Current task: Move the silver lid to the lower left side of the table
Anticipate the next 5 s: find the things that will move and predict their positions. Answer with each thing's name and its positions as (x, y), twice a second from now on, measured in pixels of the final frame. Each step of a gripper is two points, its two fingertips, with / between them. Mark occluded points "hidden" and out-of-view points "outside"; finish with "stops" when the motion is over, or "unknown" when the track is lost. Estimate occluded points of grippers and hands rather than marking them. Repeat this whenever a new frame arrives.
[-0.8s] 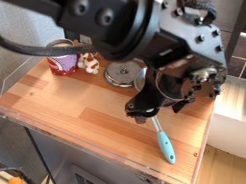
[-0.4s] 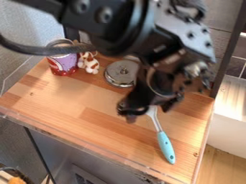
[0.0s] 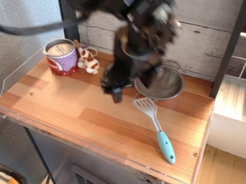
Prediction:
silver lid: (123, 73) (123, 73) (123, 73) (123, 73) (123, 73) (124, 73) (125, 73) (117, 70) (106, 67) (95, 63) (90, 78)
black robot gripper: (118, 101)/(147, 86) (121, 85)/(143, 69) (123, 76)/(140, 60) (122, 78)/(136, 62) (121, 80)/(132, 64) (122, 80)/(130, 68) (124, 80)/(129, 71) (117, 78)/(122, 70) (105, 75)/(111, 67) (94, 71)/(101, 64) (88, 86)/(96, 80)

